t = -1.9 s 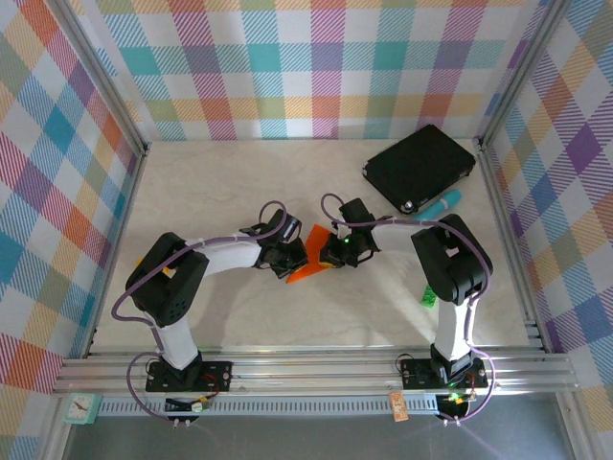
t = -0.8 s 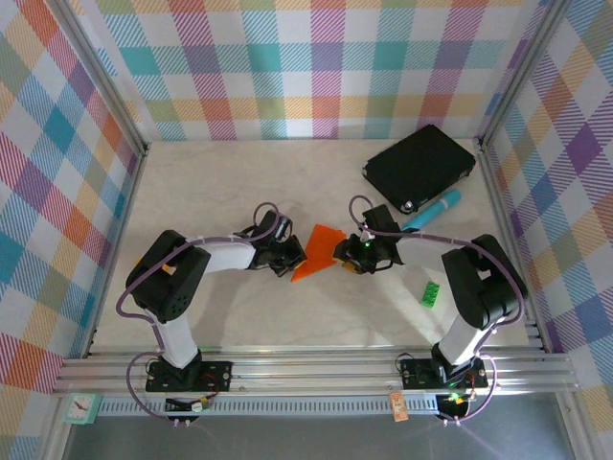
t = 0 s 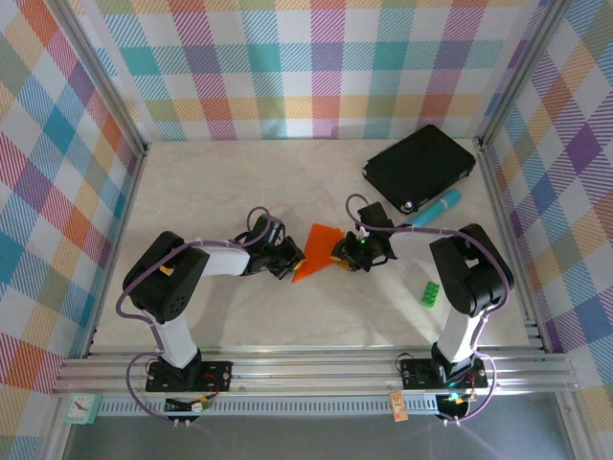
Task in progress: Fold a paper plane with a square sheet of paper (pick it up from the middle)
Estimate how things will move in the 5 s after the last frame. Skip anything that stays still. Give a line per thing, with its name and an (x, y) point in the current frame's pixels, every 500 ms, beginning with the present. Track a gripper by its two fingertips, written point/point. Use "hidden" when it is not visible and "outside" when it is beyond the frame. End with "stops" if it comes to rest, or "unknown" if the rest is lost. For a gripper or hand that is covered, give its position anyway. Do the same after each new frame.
orange folded paper: (320, 249) (319, 249) (316, 250) (328, 245) (337, 245) (337, 248) (335, 249) (337, 253) (335, 256) stops
robot's left gripper: (302, 260)/(303, 260) (302, 260)/(303, 260) (299, 262)/(303, 257) (297, 260)/(318, 258) (314, 261)/(329, 270) (319, 260)/(329, 269) (321, 263)/(325, 269) (324, 269)/(326, 271) (325, 276)/(327, 277) stops
robot's right gripper: (331, 258)/(337, 263) (327, 256)/(332, 261) (328, 256)/(328, 256) (342, 255)/(343, 256) (344, 250)/(345, 251) (341, 252)/(341, 252) (340, 252)/(340, 253) (339, 247)/(346, 259) (348, 239)/(361, 257) (351, 243)/(368, 258) (344, 252)/(364, 261)

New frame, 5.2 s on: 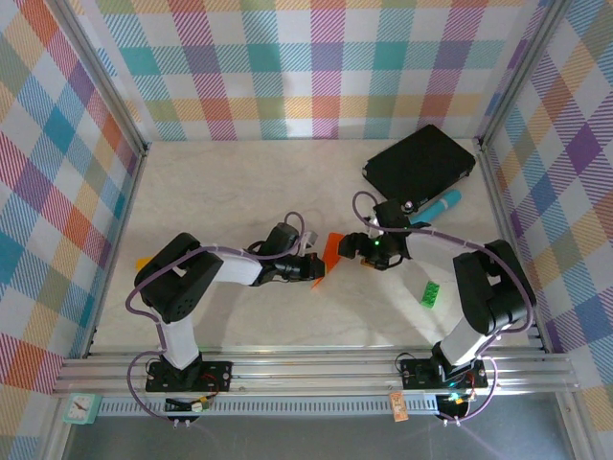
robot's right gripper: (341, 254)/(361, 262) (335, 250)/(355, 255) (333, 247)/(353, 251) (333, 249)/(353, 251) (333, 251)/(354, 251) (333, 251)/(354, 251) (333, 251)/(354, 252) (332, 251)/(354, 252) (331, 250)/(346, 252) (322, 254)/(329, 256) (323, 254)/(330, 256)

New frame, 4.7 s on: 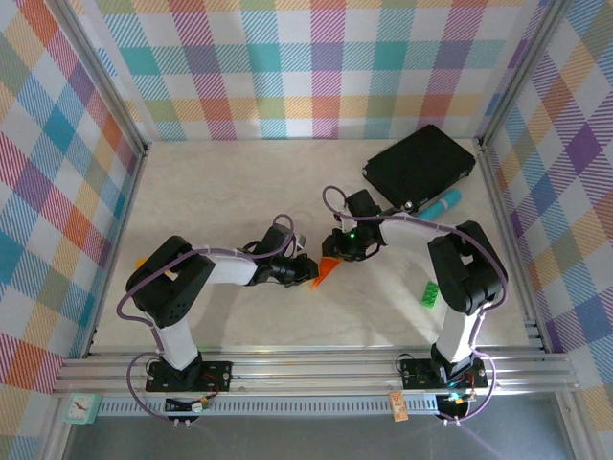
robot's left gripper: (316, 277)/(319, 276) (316, 277)/(319, 276) (316, 277)/(319, 276) (316, 277)/(319, 276) (311, 276)/(317, 274) (323, 265)/(325, 265) (332, 268)/(332, 268) (329, 271)/(330, 271) (327, 272)/(328, 272) (322, 279)/(322, 279) (308, 293)/(308, 293)

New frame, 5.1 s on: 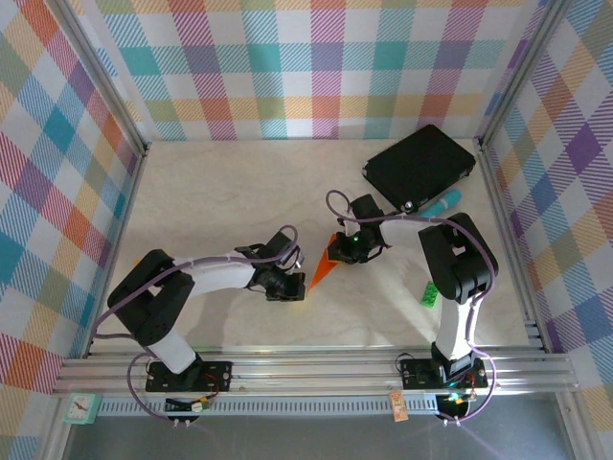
robot's left gripper: (302, 297)/(302, 297) (311, 279)/(311, 279) (315, 282)/(315, 282) (315, 282)/(315, 282) (315, 282)/(315, 282) (315, 282)/(315, 282) (324, 263)/(324, 263) (326, 274)/(326, 274) (326, 276)/(326, 276) (333, 267)/(333, 267) (336, 269)/(336, 269)
robot's right gripper: (329, 260)/(332, 260) (323, 267)/(326, 267) (328, 257)/(332, 258) (336, 248)/(346, 249) (338, 248)/(356, 250) (339, 253)/(354, 255) (339, 253)/(354, 255) (342, 254)/(353, 255) stops

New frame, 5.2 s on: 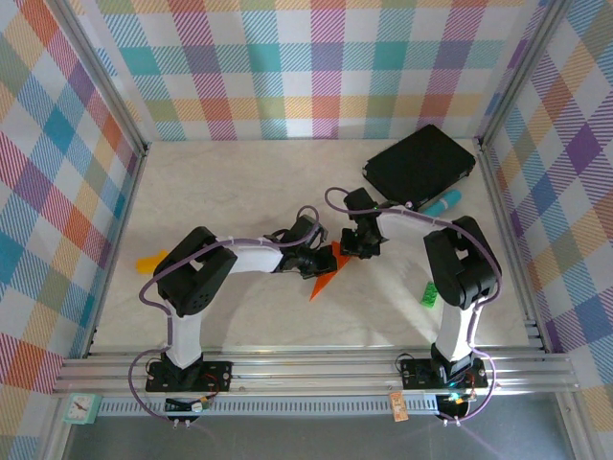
robot's left gripper: (335, 270)/(336, 270) (335, 271)/(336, 271) (335, 270)/(335, 270) (335, 271)/(335, 271) (335, 271)/(335, 271) (334, 271)/(334, 271) (334, 273)/(334, 273) (337, 270)/(337, 270) (324, 282)/(326, 282) (283, 266)/(298, 260) (239, 267)/(268, 255)
robot's right gripper: (344, 254)/(354, 255) (342, 252)/(346, 252) (338, 258)/(339, 258) (345, 255)/(346, 256) (355, 240)/(356, 241) (347, 243)/(348, 243) (342, 257)/(343, 257) (341, 254)/(341, 254) (340, 254)/(341, 254) (332, 245)/(340, 247) (321, 261)/(343, 267)

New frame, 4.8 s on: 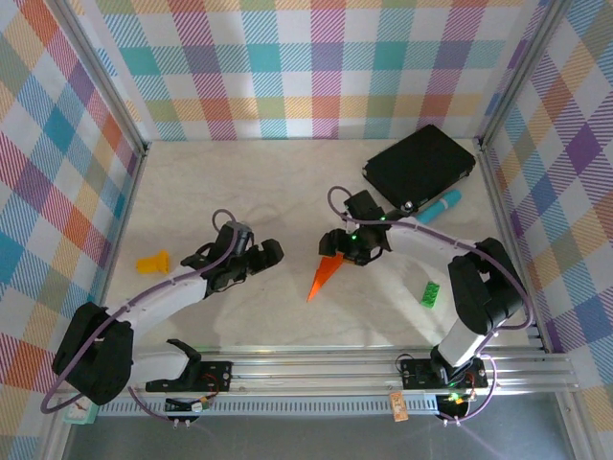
orange folded paper: (328, 265) (328, 265) (328, 265) (323, 261) (310, 252) (293, 260) (299, 264) (306, 268) stops
robot's left gripper: (250, 263)/(277, 252) (234, 269)/(263, 257) (234, 275)/(263, 263) (236, 277)/(264, 265) (234, 273)/(258, 256) (239, 269)/(261, 252) (257, 273)/(275, 258) (285, 270)/(296, 262) (294, 264)/(296, 263) (288, 256)/(288, 256) (284, 264)/(285, 264)
robot's right gripper: (322, 254)/(341, 259) (320, 260)/(340, 268) (330, 266)/(344, 271) (337, 269)/(339, 269) (307, 249)/(307, 249) (299, 260)/(300, 260) (315, 269)/(316, 269) (318, 269)/(319, 269) (320, 267)/(321, 268) (322, 263)/(323, 264) (322, 267)/(326, 268)

